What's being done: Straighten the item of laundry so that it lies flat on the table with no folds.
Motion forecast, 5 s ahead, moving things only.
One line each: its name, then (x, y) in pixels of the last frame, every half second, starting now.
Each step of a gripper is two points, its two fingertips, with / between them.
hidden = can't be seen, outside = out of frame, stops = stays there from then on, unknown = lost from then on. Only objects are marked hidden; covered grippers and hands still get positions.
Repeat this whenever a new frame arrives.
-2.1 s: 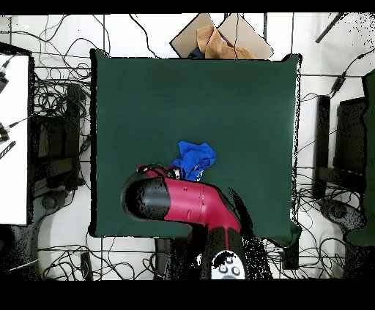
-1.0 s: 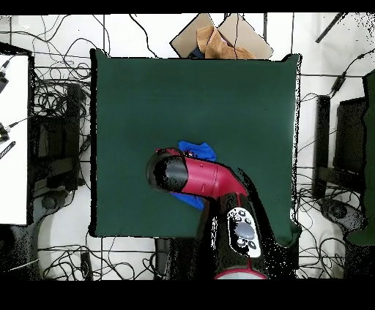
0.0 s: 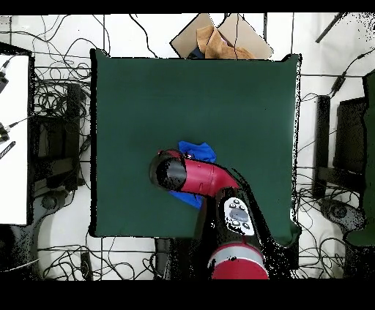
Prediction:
blue printed T-shirt: (186, 174) (186, 174) (186, 174) (186, 174) (186, 174) (186, 174) (186, 174) (185, 174) (179, 174) (166, 175) (165, 174)
gripper: (171, 156)/(182, 156) (170, 156)/(180, 156) (177, 164)/(187, 164) (180, 167)/(190, 167) (184, 165)/(194, 165) (191, 167)/(202, 168) (191, 172)/(201, 173) (185, 172)/(195, 174) (180, 173)/(185, 174) (165, 175)/(165, 175) (169, 180)/(169, 180)

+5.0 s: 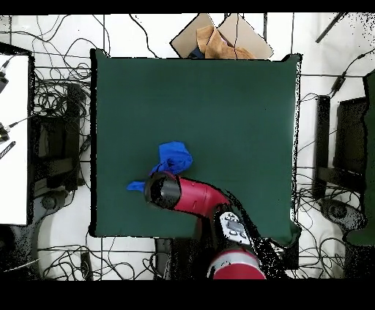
blue printed T-shirt: (165, 174) (173, 175) (197, 175) (234, 177) (258, 178) (249, 173) (216, 171) (192, 175) (185, 181) (162, 191) (157, 193)
gripper: (166, 179)/(166, 179) (178, 181)/(178, 181) (200, 174)/(200, 174) (235, 175)/(235, 175) (263, 176)/(263, 176) (249, 169)/(249, 169) (205, 170)/(205, 170) (183, 174)/(183, 174) (163, 187)/(163, 187) (139, 198)/(139, 198) (122, 206)/(129, 205)

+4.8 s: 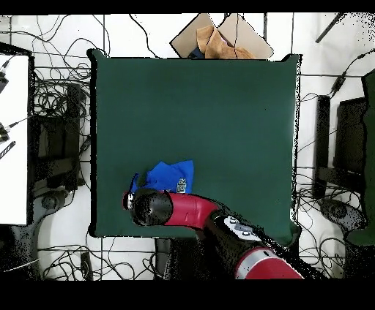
blue printed T-shirt: (161, 192) (153, 194) (148, 196) stops
gripper: (131, 202)/(132, 202) (122, 204)/(134, 202) (133, 202)/(145, 202) (147, 184)/(159, 183) (148, 172)/(160, 171) (157, 184)/(168, 183) (172, 184)/(183, 184) (177, 184)/(188, 185) (178, 196)/(188, 197) (170, 207)/(180, 207) (165, 211)/(173, 211)

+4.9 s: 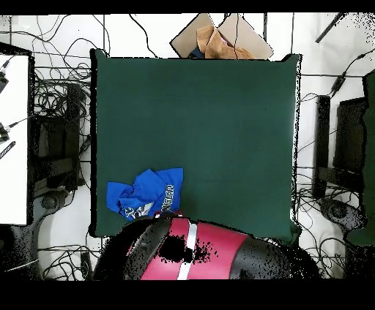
blue printed T-shirt: (148, 197) (149, 196) (156, 195) (164, 192) (176, 188) (192, 186) (207, 185) (221, 185) (226, 184) stops
gripper: (165, 211)/(174, 211) (168, 211)/(168, 211) (174, 214)/(174, 214) (189, 205)/(189, 205) (200, 194)/(200, 194) (219, 191)/(219, 191) (234, 191)/(234, 191) (250, 192)/(250, 192) (251, 189)/(259, 189) (234, 177)/(246, 176) (198, 171)/(210, 169)

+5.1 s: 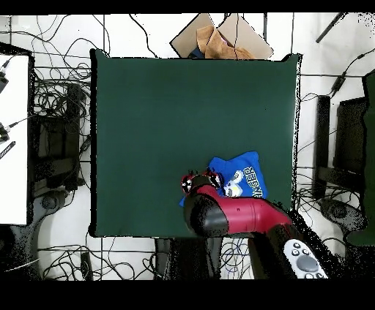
blue printed T-shirt: (228, 184) (228, 184) (228, 184) (227, 184) (227, 184) (227, 184) (220, 186) (215, 188) (212, 190) stops
gripper: (192, 171)/(204, 169) (206, 177)/(217, 177) (216, 193)/(227, 195) (214, 197)/(225, 200) (217, 194)/(227, 197) (212, 194)/(215, 195) (203, 194)/(203, 194) (196, 192)/(196, 192) (189, 195)/(189, 195) (189, 197)/(189, 197) (192, 192)/(195, 193)

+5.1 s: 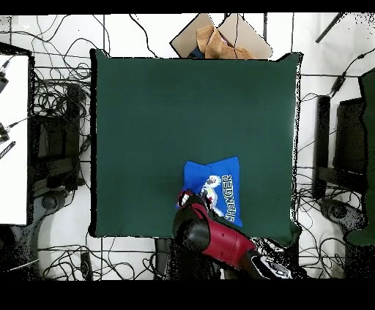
gripper: (190, 191)/(199, 194) (193, 190)/(203, 193) (192, 190)/(202, 193) (188, 191)/(198, 193) (186, 189)/(196, 192) (184, 189)/(194, 191) (181, 185)/(191, 187) (181, 184)/(191, 186) (182, 181)/(192, 183) (181, 183)/(191, 186) (174, 194)/(184, 196)

